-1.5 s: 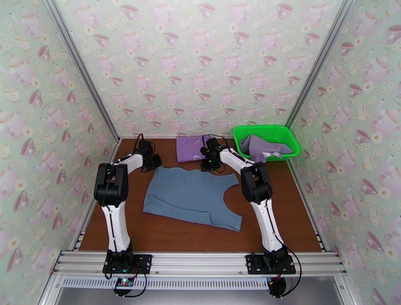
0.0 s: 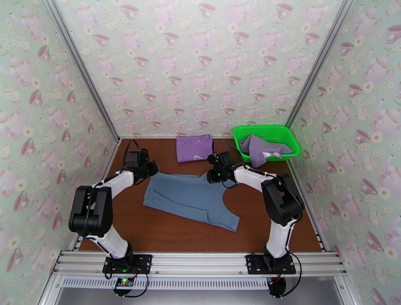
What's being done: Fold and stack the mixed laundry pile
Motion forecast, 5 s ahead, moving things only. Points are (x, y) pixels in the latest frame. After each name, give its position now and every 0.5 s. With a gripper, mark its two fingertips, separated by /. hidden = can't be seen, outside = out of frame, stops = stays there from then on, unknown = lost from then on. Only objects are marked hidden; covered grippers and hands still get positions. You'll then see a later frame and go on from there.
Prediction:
blue tank top: (190, 198) (190, 198) (190, 198) (192, 195) (194, 191) (194, 191) (194, 191) (194, 191) (194, 191) (195, 191) (201, 191)
left gripper: (157, 171)/(156, 173) (158, 176)/(157, 177) (158, 181)/(157, 182) (157, 179)/(157, 183) (154, 176)/(157, 183) (156, 173)/(159, 179) (153, 174)/(155, 180) (152, 174)/(154, 180) (153, 176)/(154, 178) (155, 178)/(155, 180) (176, 176)/(176, 178)
right gripper: (208, 179)/(209, 181) (207, 182)/(208, 184) (206, 185)/(208, 187) (207, 177)/(208, 180) (208, 167)/(209, 169) (165, 191)/(170, 201) (142, 202)/(147, 210) (143, 205)/(147, 211) (148, 207)/(149, 209) (151, 209)/(152, 211) (174, 208)/(175, 210)

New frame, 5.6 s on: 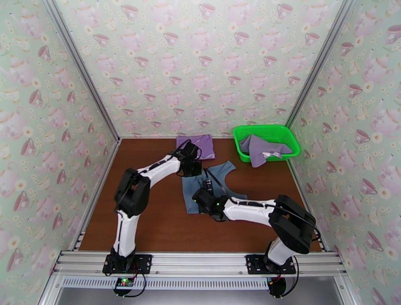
blue tank top: (208, 191) (208, 191) (208, 191) (209, 191) (210, 191) (212, 191) (214, 190) (208, 190) (203, 190) (198, 190) (198, 190)
left gripper: (200, 173)/(200, 174) (207, 166)/(207, 169) (195, 167)/(194, 174) (193, 181)/(192, 184) (193, 179)/(192, 182) (195, 174)/(193, 180) (202, 196)/(201, 201) (197, 186)/(195, 191) (191, 176)/(189, 180) (185, 171)/(183, 175) (181, 188)/(178, 193)
right gripper: (200, 208)/(202, 210) (206, 206)/(207, 208) (204, 197)/(206, 203) (202, 197)/(203, 201) (209, 195)/(210, 199) (213, 170)/(215, 175) (216, 170)/(217, 173) (219, 171)/(220, 176) (222, 173)/(223, 179) (225, 178)/(226, 185) (224, 194)/(227, 202)

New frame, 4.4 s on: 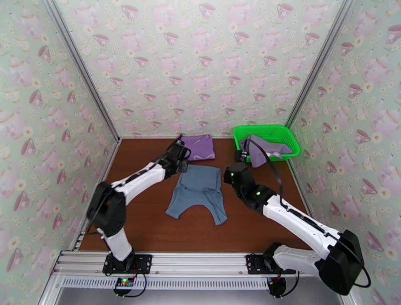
blue tank top: (198, 190) (198, 190) (198, 190) (198, 190) (198, 189) (198, 184) (199, 181) (199, 177) stops
left gripper: (186, 168)/(184, 172) (182, 184)/(179, 190) (177, 201)/(174, 207) (175, 212)/(171, 218) (174, 213)/(173, 215) (176, 201)/(175, 203) (181, 182)/(180, 184) (187, 166)/(185, 168) (189, 165)/(185, 168) (186, 149)/(179, 157) (187, 167)/(181, 174)
right gripper: (225, 174)/(226, 182) (224, 191)/(227, 198) (223, 207)/(228, 215) (221, 219)/(226, 226) (218, 218)/(220, 220) (216, 204)/(218, 206) (214, 185)/(216, 187) (212, 169)/(214, 171) (214, 165)/(219, 172) (215, 163)/(217, 172) (213, 172)/(213, 179)

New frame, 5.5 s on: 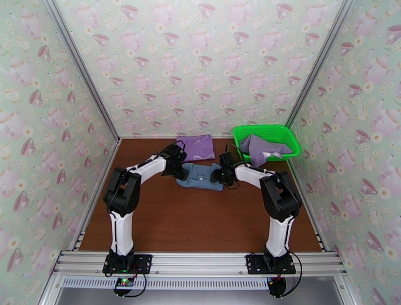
blue tank top: (200, 176) (200, 174) (197, 167) (197, 144) stops
lavender garment: (262, 149) (262, 149) (262, 149) (262, 149) (262, 149) (262, 149) (262, 149) (262, 149) (261, 148) (261, 147) (259, 139)
left gripper: (187, 173)/(184, 180) (189, 175)/(187, 178) (186, 170)/(184, 173) (185, 152)/(184, 154) (184, 150)/(183, 153) (187, 143)/(185, 150) (183, 139)/(181, 148) (177, 147)/(177, 156) (177, 157)/(177, 164) (177, 160)/(177, 167) (177, 162)/(177, 168)
right gripper: (212, 174)/(212, 181) (211, 175)/(211, 179) (210, 166)/(210, 168) (208, 146)/(208, 148) (206, 145)/(206, 148) (208, 139)/(208, 146) (230, 124)/(230, 133) (254, 126)/(253, 134) (250, 137)/(249, 144) (250, 142)/(250, 147) (253, 138)/(253, 141)

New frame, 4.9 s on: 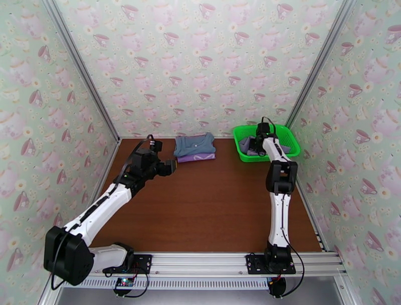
lavender garment: (261, 147) (253, 110) (217, 177) (208, 207) (208, 209) (209, 208) (212, 205) (216, 201) (221, 196) stops
left gripper: (177, 161)/(177, 168) (176, 163)/(176, 169) (156, 170)/(169, 176) (156, 187)/(165, 191) (176, 183)/(179, 189) (189, 180)/(189, 185) (192, 175)/(194, 182) (195, 166)/(201, 176) (197, 157)/(208, 170) (208, 148)/(214, 164) (217, 147)/(217, 160)
right gripper: (251, 146)/(251, 148) (259, 110)/(258, 113) (223, 174)/(224, 177) (205, 196)/(208, 205) (220, 189)/(221, 198) (230, 187)/(230, 192) (230, 182)/(230, 185) (227, 173)/(227, 176) (224, 164)/(225, 166) (222, 160)/(223, 163) (221, 158)/(222, 160)

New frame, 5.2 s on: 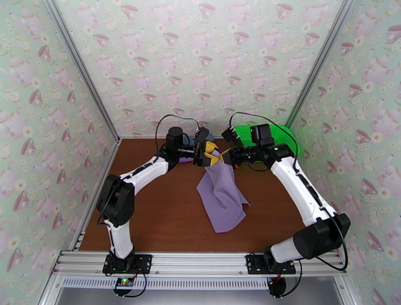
lavender garment: (222, 195) (221, 193) (209, 197) (197, 201) (191, 203) (190, 205) (187, 201) (188, 180) (190, 164) (185, 177) (180, 187)
left gripper: (218, 148)/(218, 159) (216, 152)/(216, 154) (205, 162)/(205, 164) (194, 171)/(194, 173) (187, 175)/(187, 177) (183, 176)/(183, 178) (179, 172)/(178, 174) (178, 153)/(177, 155) (178, 151)/(178, 153) (169, 182)/(169, 184) (155, 190)/(157, 191)
right gripper: (221, 156)/(222, 158) (222, 152)/(219, 161) (215, 151)/(216, 164) (208, 149)/(213, 166) (200, 158)/(204, 172) (190, 172)/(192, 181) (194, 175)/(196, 179) (208, 153)/(209, 155) (211, 148)/(212, 149) (206, 188)/(207, 190) (198, 208)/(199, 210)

